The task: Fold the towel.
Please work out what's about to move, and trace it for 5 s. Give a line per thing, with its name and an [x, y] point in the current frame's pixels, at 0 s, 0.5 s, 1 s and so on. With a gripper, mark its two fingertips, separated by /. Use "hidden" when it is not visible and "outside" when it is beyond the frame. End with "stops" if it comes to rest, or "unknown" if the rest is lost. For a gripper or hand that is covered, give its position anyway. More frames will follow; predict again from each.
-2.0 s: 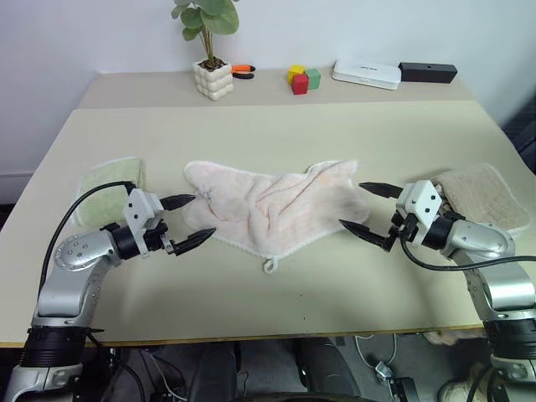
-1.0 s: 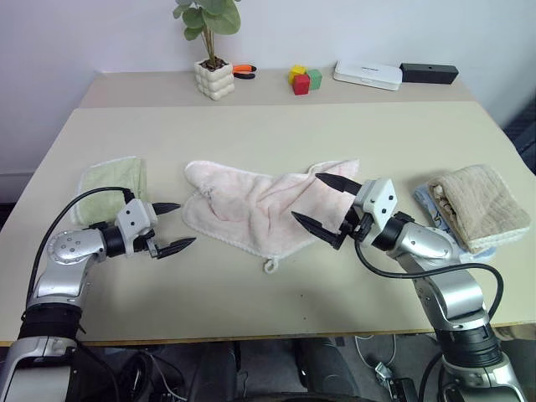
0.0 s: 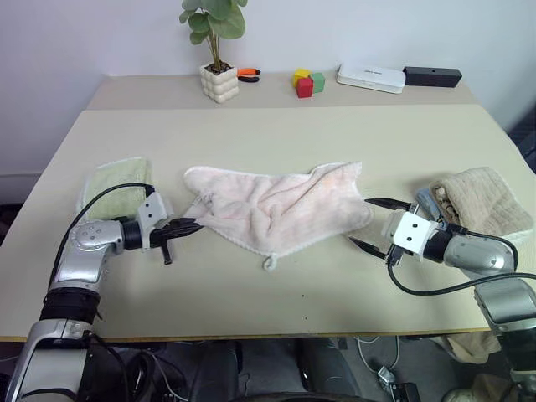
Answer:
pink towel: [278, 206] [272, 204] [273, 203] [272, 182] [265, 164] [267, 168] [268, 171] stops
left gripper: [202, 222]/[204, 225] [198, 219]/[201, 223] [195, 220]/[198, 224] [183, 167]/[187, 170] [182, 141]/[186, 150] [183, 165]/[189, 185] [184, 189]/[192, 219] [186, 198]/[192, 218] [195, 205]/[198, 209] [184, 201]/[186, 205] [185, 172]/[187, 175]
right gripper: [364, 200]/[348, 237] [345, 203]/[343, 222] [344, 210]/[344, 214] [355, 169]/[355, 173] [354, 144]/[354, 148] [355, 163]/[356, 168] [357, 182]/[357, 187] [355, 186]/[355, 191] [354, 187]/[354, 192] [360, 188]/[360, 192] [361, 155]/[361, 159]

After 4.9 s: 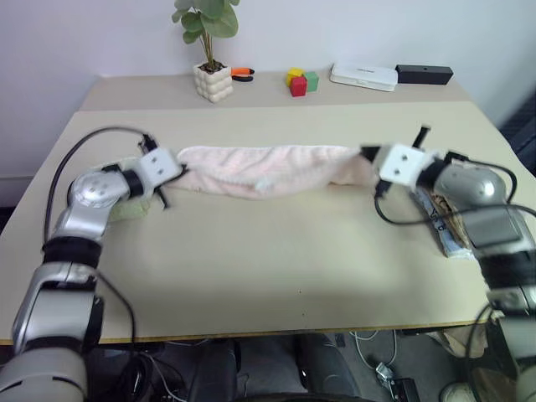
pink towel: [272, 169] [271, 181] [270, 193] [270, 211] [276, 206] [276, 200] [271, 198] [266, 195] stops
left gripper: [186, 167]/[188, 170] [179, 192]/[182, 195] [172, 217]/[175, 221] [165, 249]/[167, 254] [182, 208]/[186, 213] [188, 184]/[193, 188] [192, 185]/[196, 188] [185, 182]/[189, 184] [174, 170]/[195, 193] [160, 152]/[185, 174] [157, 156]/[183, 176]
right gripper: [360, 148]/[360, 152] [364, 180]/[364, 185] [368, 212]/[368, 217] [378, 247]/[378, 252] [376, 206]/[376, 211] [366, 179]/[366, 184] [357, 171]/[357, 175] [355, 171]/[355, 176] [358, 156]/[348, 184] [366, 146]/[352, 180] [364, 145]/[349, 180]

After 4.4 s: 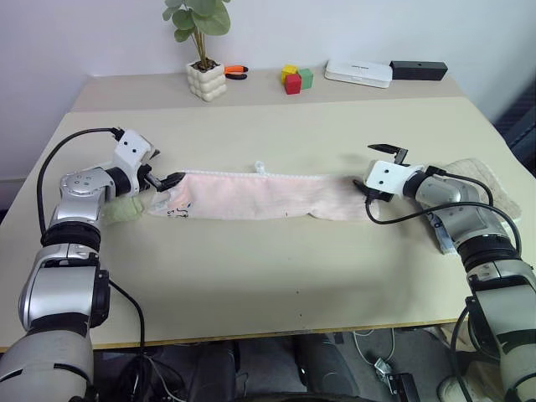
left gripper: [160, 152]/[186, 173] [158, 155]/[183, 175] [156, 159]/[181, 178] [150, 157]/[174, 176] [135, 143]/[163, 166] [171, 116]/[185, 126] [229, 142]/[233, 143] [228, 168]/[236, 171] [203, 156]/[220, 165] [178, 143]/[204, 158] [198, 156]/[217, 181]
right gripper: [367, 146]/[353, 180] [364, 145]/[350, 180] [362, 145]/[347, 179] [359, 145]/[344, 179] [356, 141]/[339, 176] [341, 121]/[332, 138] [319, 149]/[315, 152] [326, 179]/[317, 180] [359, 175]/[338, 175] [392, 171]/[359, 169] [389, 212]/[360, 200]

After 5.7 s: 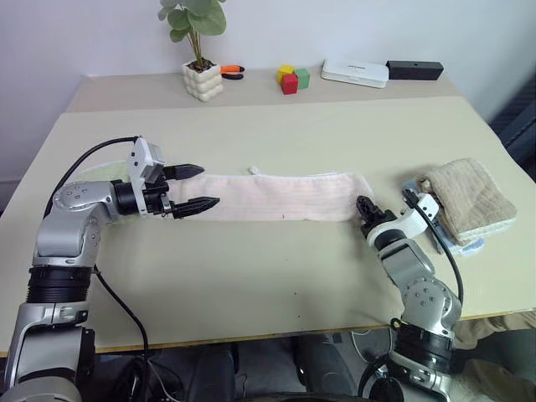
pink towel: [260, 198] [268, 198] [279, 199] [268, 194] [259, 198] [258, 198] [254, 199] [249, 202] stops
left gripper: [204, 169]/[220, 199] [203, 165]/[220, 194] [202, 160]/[219, 189] [203, 163]/[220, 193] [201, 163]/[219, 193] [201, 162]/[220, 192] [203, 162]/[221, 192] [203, 161]/[222, 192] [202, 163]/[222, 191] [206, 187]/[222, 199] [206, 217]/[214, 209]
right gripper: [363, 202]/[359, 196] [364, 186]/[360, 184] [366, 169]/[362, 169] [280, 187]/[276, 190] [254, 212]/[251, 215] [258, 175]/[239, 201] [300, 157]/[296, 160] [282, 189]/[273, 198] [297, 165]/[269, 187] [313, 156]/[290, 181] [309, 174]/[296, 214]

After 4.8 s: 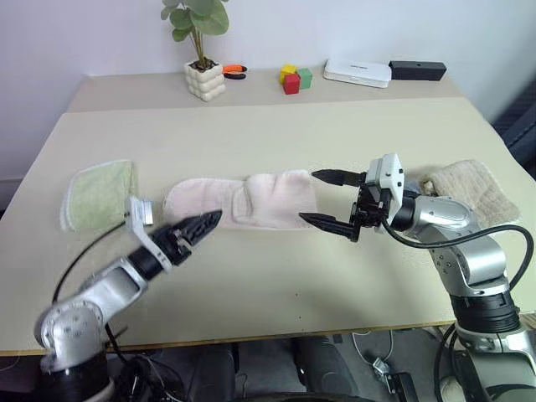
pink towel: [248, 203] [255, 202] [262, 201] [273, 199] [301, 194] [306, 196] [307, 197] [307, 197] [304, 201] [299, 200] [296, 199]
left gripper: [214, 217]/[223, 210] [193, 218]/[200, 208] [203, 200]/[208, 193] [224, 176]/[228, 173] [324, 199]/[329, 200] [325, 207]/[345, 226] [313, 189]/[335, 207] [299, 163]/[309, 169] [289, 170]/[293, 171] [272, 173]/[286, 175] [250, 154]/[278, 156]
right gripper: [311, 173]/[298, 214] [307, 175]/[294, 214] [335, 176]/[319, 213] [363, 182]/[345, 215] [391, 168]/[367, 201] [389, 164]/[364, 197] [386, 149]/[359, 175] [352, 143]/[339, 153] [330, 172]/[325, 175] [345, 181]/[335, 180] [399, 152]/[360, 161]

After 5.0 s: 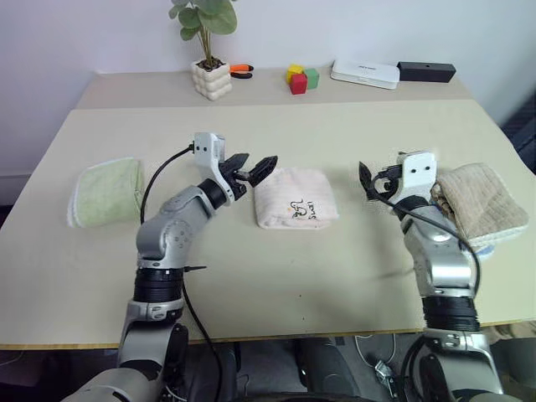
pink towel: [296, 199] [297, 199] [305, 199] [318, 197] [301, 180] [205, 133] [99, 111] [99, 173] [95, 176] [96, 174] [91, 178]
left gripper: [250, 154]/[278, 156] [252, 202]/[262, 198] [281, 209]/[290, 202] [302, 209]/[309, 206] [286, 191]/[291, 188] [206, 139]/[210, 135] [107, 115]/[110, 110] [109, 186]/[111, 180] [123, 189]/[127, 176] [149, 200]/[156, 188] [185, 161]/[214, 174]
right gripper: [399, 152]/[360, 161] [374, 168]/[353, 196] [368, 169]/[349, 201] [370, 167]/[350, 197] [370, 167]/[349, 199] [353, 171]/[337, 203] [344, 170]/[331, 203] [341, 166]/[328, 200] [341, 166]/[328, 200] [343, 167]/[329, 200] [352, 167]/[340, 201]

